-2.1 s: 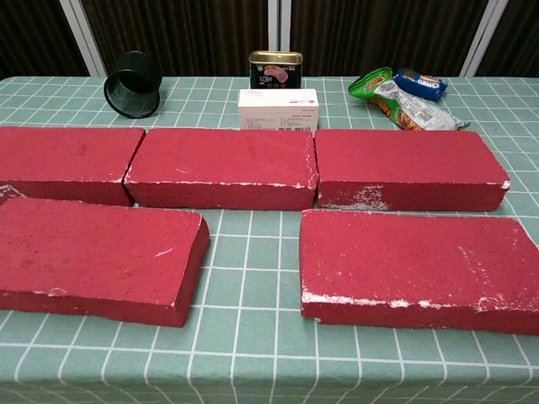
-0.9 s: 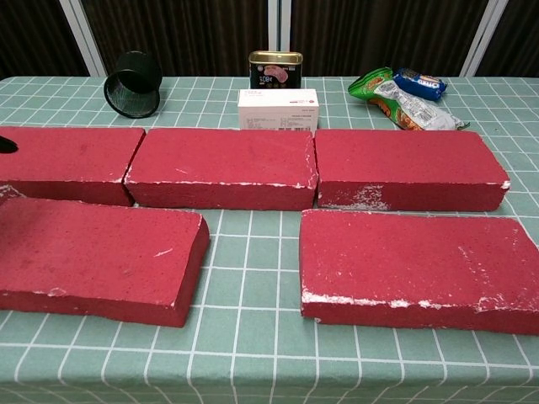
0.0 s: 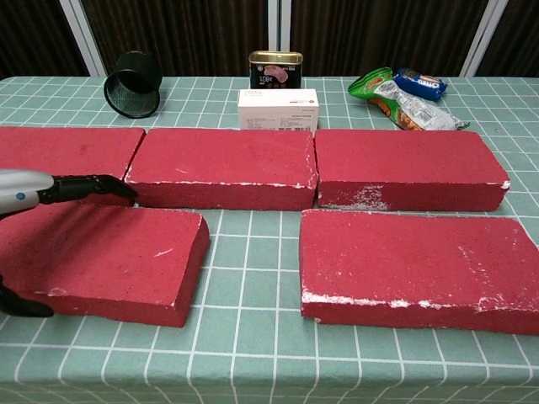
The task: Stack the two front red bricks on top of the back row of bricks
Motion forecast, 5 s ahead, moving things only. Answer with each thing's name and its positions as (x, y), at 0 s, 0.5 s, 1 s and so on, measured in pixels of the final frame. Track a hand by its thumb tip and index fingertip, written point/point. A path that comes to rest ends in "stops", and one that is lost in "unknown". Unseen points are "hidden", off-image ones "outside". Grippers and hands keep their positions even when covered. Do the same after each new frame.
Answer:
red brick: (88, 260) (89, 258) (89, 257) (89, 255) (93, 180) (116, 141) (127, 134) (120, 137) stops
left robot hand: (53, 313)/(137, 195) (67, 305)/(145, 198) (71, 309)/(147, 203) (69, 306)/(147, 201) (68, 229)/(145, 125) (109, 177)/(168, 95) (127, 164)/(180, 91) (125, 167)/(174, 96) (129, 172)/(177, 100) (131, 173)/(178, 102) (130, 171)/(178, 95)

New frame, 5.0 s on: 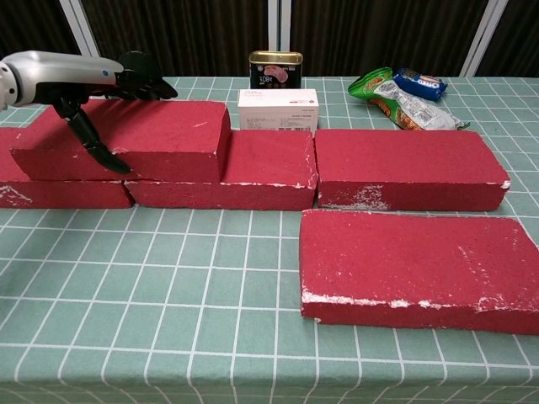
red brick with white chipped edge: (426, 269) (426, 269) (426, 269) (426, 269) (426, 269) (426, 268) (424, 267) (430, 256) (440, 128) (414, 112) (376, 119)
left robot hand: (130, 171)/(178, 95) (127, 167)/(177, 88) (51, 136)/(104, 38) outside outside outside outside outside outside outside outside
right robot hand: outside outside outside (537, 299)/(494, 167) (516, 330)/(442, 196) (480, 332)/(407, 205) (459, 326)/(391, 205) (464, 314)/(401, 189) (486, 183)/(427, 56) (448, 151)/(382, 55) (408, 153)/(345, 66)

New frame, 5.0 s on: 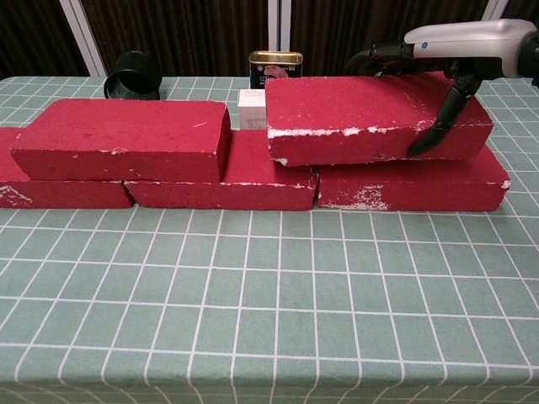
red brick with white chipped edge: (376, 119) (349, 131) (337, 132) (328, 135) (325, 139) (324, 139) (322, 138) (320, 141) stops
right robot hand: (408, 153)/(345, 66) (381, 166)/(324, 80) (368, 165)/(314, 80) (359, 169)/(306, 84) (355, 172)/(303, 88) (353, 172)/(302, 88) (352, 172)/(302, 88) (350, 174)/(302, 91) stops

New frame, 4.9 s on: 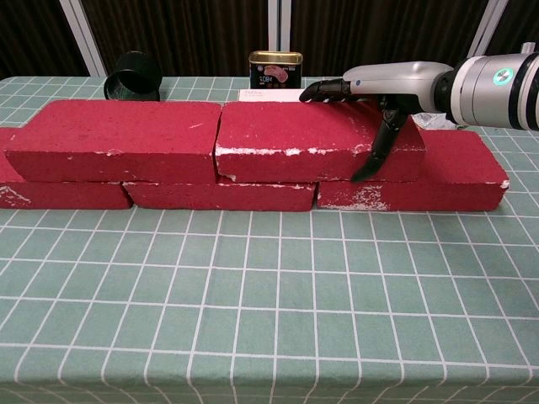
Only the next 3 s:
right robot hand: (351, 179)/(300, 99) (355, 159)/(303, 70) (435, 115)/(396, 23) (433, 141)/(394, 61) (420, 141)/(378, 65) (420, 140)/(380, 61) (430, 125)/(396, 35)

